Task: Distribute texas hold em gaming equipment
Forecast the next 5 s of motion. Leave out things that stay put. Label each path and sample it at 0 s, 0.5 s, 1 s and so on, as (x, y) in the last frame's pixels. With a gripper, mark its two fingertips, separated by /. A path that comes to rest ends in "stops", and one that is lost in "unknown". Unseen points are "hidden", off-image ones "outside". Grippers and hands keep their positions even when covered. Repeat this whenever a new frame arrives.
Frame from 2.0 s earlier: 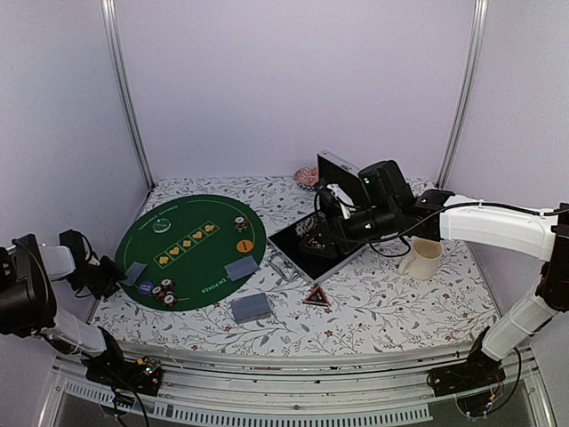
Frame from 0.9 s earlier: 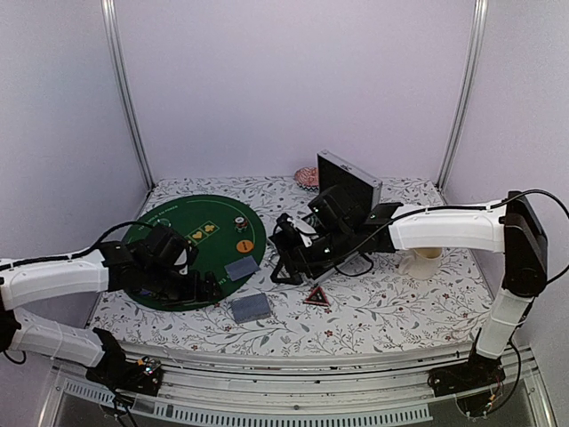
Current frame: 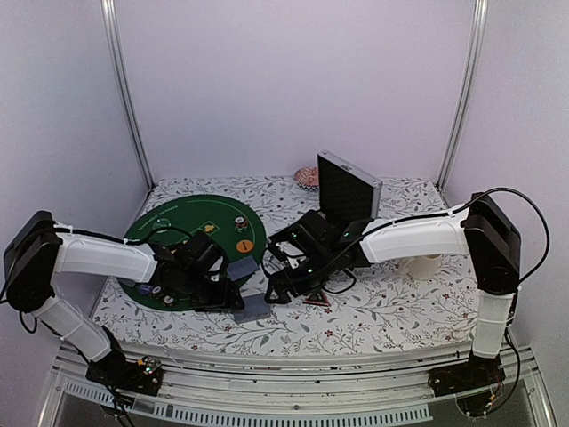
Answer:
robot's left gripper: (222, 309)/(243, 307) (215, 310)/(235, 311) (214, 309)/(235, 309) (222, 311)/(234, 309) (224, 311)/(232, 310) (226, 312)/(232, 310) (229, 311)/(229, 311) (224, 306)/(230, 304) (228, 306)/(234, 304) (230, 305)/(236, 303) (233, 302)/(234, 302)
robot's right gripper: (266, 301)/(290, 293) (267, 303)/(291, 295) (268, 303)/(292, 294) (268, 303)/(292, 294) (267, 302)/(292, 293) (268, 303)/(292, 293) (269, 304)/(293, 294) (265, 304)/(288, 295) (262, 308)/(277, 304) (262, 308)/(273, 305) (261, 308)/(272, 305)

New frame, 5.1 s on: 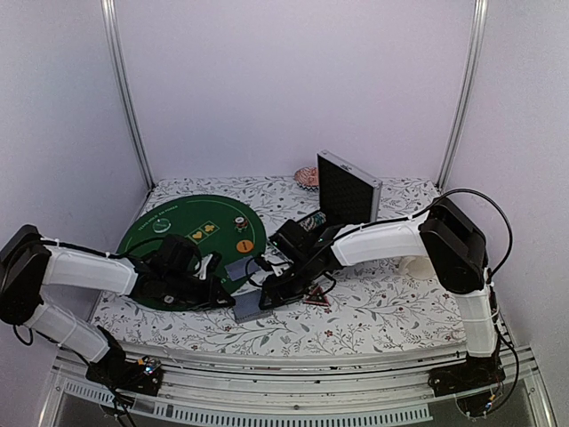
blue-backed playing card: (250, 303) (245, 296) (228, 259) (237, 261) stops
robot's left gripper: (234, 302)/(234, 302) (230, 295)/(230, 295) (213, 258)/(213, 258) (224, 257)/(224, 257) (224, 259)/(227, 258) (208, 253)/(222, 250) (209, 258)/(223, 256) (214, 265)/(227, 263) (220, 264)/(229, 262) (223, 263)/(224, 263) (222, 258)/(222, 258)
robot's right gripper: (261, 308)/(272, 305) (261, 307)/(274, 303) (262, 284)/(276, 280) (267, 287)/(282, 283) (267, 288)/(282, 283) (269, 288)/(284, 284) (268, 284)/(282, 281) (263, 261)/(273, 264) stops

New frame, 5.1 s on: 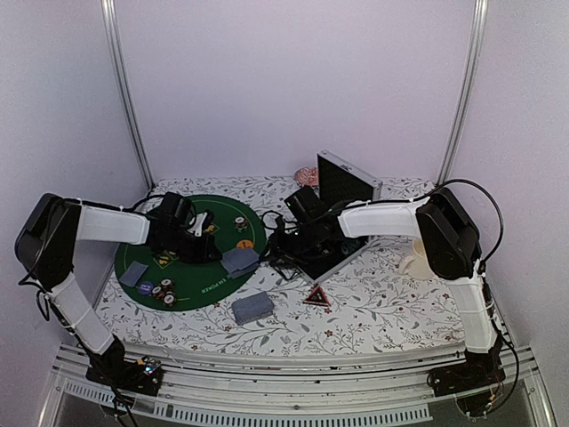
blue-backed playing card: (236, 259) (214, 250) (164, 235) (136, 249) (133, 259) (133, 263) (134, 268) stops
robot's left gripper: (220, 257)/(220, 257) (202, 246)/(202, 246) (137, 229)/(137, 229) (121, 248)/(121, 248) (124, 258)/(124, 258) (121, 262)/(122, 262) (109, 264)/(118, 261) (167, 246)/(189, 244) (209, 300)/(234, 297) (218, 307)/(238, 303) (218, 307)/(238, 304)
robot's right gripper: (261, 259)/(271, 265) (260, 262)/(270, 267) (269, 273)/(280, 275) (277, 273)/(286, 273) (279, 277)/(288, 276) (279, 279)/(289, 278) (280, 279)/(290, 278) (277, 277)/(289, 276) (262, 294)/(277, 293) (259, 303)/(275, 300) (265, 302)/(280, 298)

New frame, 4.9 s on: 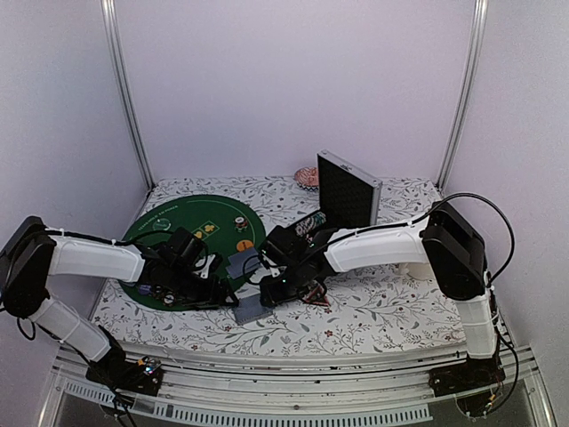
robot's left gripper: (218, 307)/(238, 304) (218, 306)/(238, 304) (220, 306)/(239, 304) (227, 305)/(244, 303) (229, 305)/(246, 303) (224, 308)/(239, 307) (225, 305)/(241, 305) (227, 305)/(244, 305) (228, 304)/(246, 305) stops
robot's right gripper: (264, 302)/(279, 298) (268, 302)/(284, 297) (268, 302)/(281, 301) (271, 304)/(274, 304) (281, 304)/(282, 304) (269, 300)/(280, 302) (259, 302)/(277, 300) (269, 302)/(290, 295) (277, 301)/(298, 293) (280, 298)/(298, 296) (271, 295)/(282, 296)

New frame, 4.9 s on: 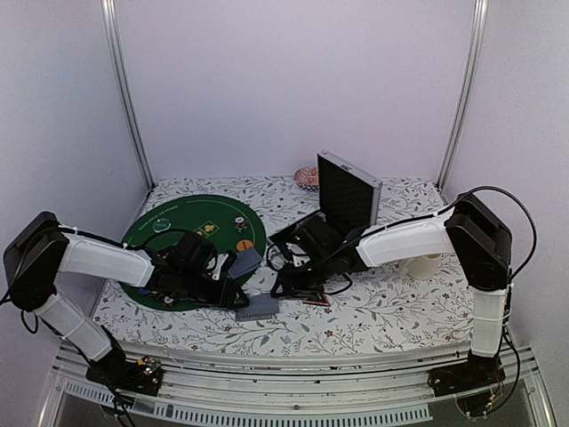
blue-backed playing card: (259, 304) (259, 304) (258, 304) (257, 301) (257, 298) (253, 295) (248, 288) (242, 284) (237, 281) (238, 278) (239, 275)
robot's left gripper: (231, 304)/(248, 304) (231, 304)/(248, 305) (232, 304)/(248, 305) (229, 306)/(245, 307) (225, 305)/(240, 306) (231, 299)/(239, 299) (220, 290)/(233, 288) (231, 281)/(234, 282) (229, 278)/(229, 278) (230, 279)/(230, 279) (226, 278)/(226, 281)
robot's right gripper: (272, 294)/(285, 295) (272, 301)/(281, 301) (276, 301)/(277, 301) (274, 293)/(275, 294) (274, 293)/(275, 293) (268, 290)/(268, 290) (263, 278)/(263, 278) (257, 277)/(258, 277) (257, 278)/(260, 277) (250, 281)/(251, 280) (253, 274)/(253, 274)

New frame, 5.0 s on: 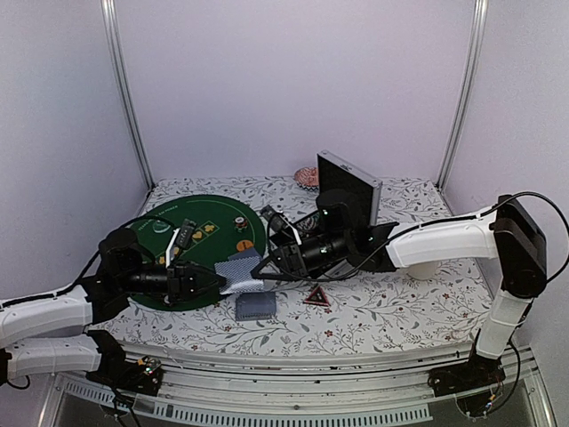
blue-backed playing card: (239, 276) (231, 249) hidden (157, 255) (160, 259) (162, 262) stops
robot's left gripper: (226, 279)/(226, 281) (225, 273)/(225, 273) (183, 220)/(183, 220) (150, 247)/(150, 247) (161, 258)/(161, 258) (165, 268)/(165, 268) (164, 269)/(164, 269) (163, 271)/(163, 271) (159, 268)/(165, 274) (165, 255)/(180, 266) (194, 261)/(220, 265)
robot's right gripper: (253, 275)/(253, 275) (254, 272)/(256, 271) (269, 259)/(279, 256) (272, 261)/(282, 256) (274, 262)/(284, 256) (274, 262)/(284, 256) (275, 263)/(285, 257) (275, 264)/(285, 258) (275, 265)/(286, 259) (273, 263)/(287, 258) (257, 292)/(289, 283)

